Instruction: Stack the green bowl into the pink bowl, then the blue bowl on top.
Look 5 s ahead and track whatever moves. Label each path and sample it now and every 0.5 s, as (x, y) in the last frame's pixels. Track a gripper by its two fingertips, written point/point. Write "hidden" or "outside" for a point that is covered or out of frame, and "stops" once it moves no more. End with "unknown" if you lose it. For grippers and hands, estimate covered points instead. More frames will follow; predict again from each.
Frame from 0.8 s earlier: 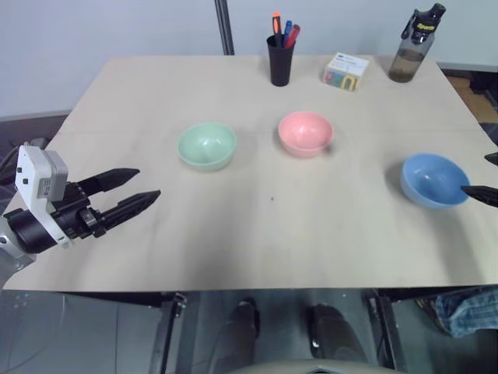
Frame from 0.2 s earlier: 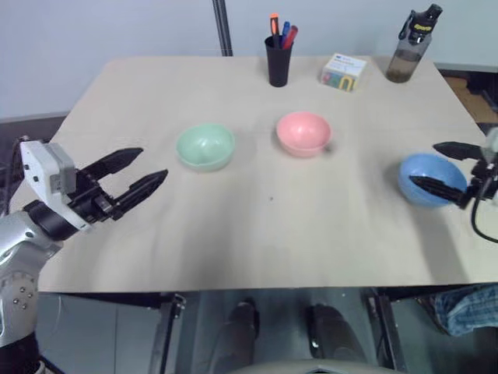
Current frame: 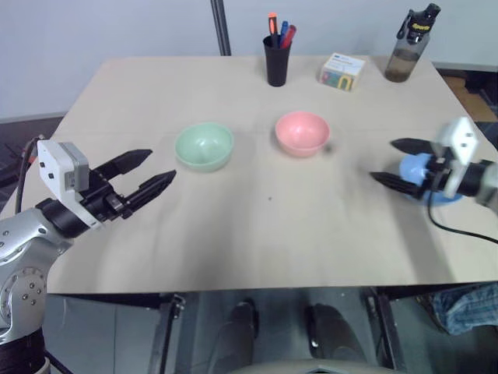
pink bowl: (304, 134) (304, 134) (297, 132) (288, 170) (289, 180) stops
green bowl: (205, 146) (205, 146) (205, 146) (205, 146) (205, 146) (200, 146) (220, 140) (268, 152) (287, 170) (289, 175) (289, 175)
blue bowl: (433, 180) (433, 180) (433, 180) (433, 180) (433, 180) (433, 180) (433, 180) (433, 180) (433, 180) (409, 176) (350, 165)
left gripper: (153, 151)/(177, 171) (188, 160)/(210, 182) (182, 164)/(207, 185) (183, 164)/(207, 184) (169, 157)/(194, 176) (188, 157)/(204, 171) (223, 157)/(233, 168) (268, 166)/(270, 178) (264, 141)/(270, 167) (225, 129)/(242, 164) (202, 140)/(225, 173)
right gripper: (390, 143)/(370, 173) (289, 134)/(279, 163) (285, 148)/(283, 158) (279, 186)/(279, 197) (298, 158)/(290, 191) (316, 146)/(301, 182) (340, 155)/(322, 190) (379, 171)/(360, 205) (406, 170)/(381, 199) (391, 169)/(366, 190) (339, 170)/(321, 186)

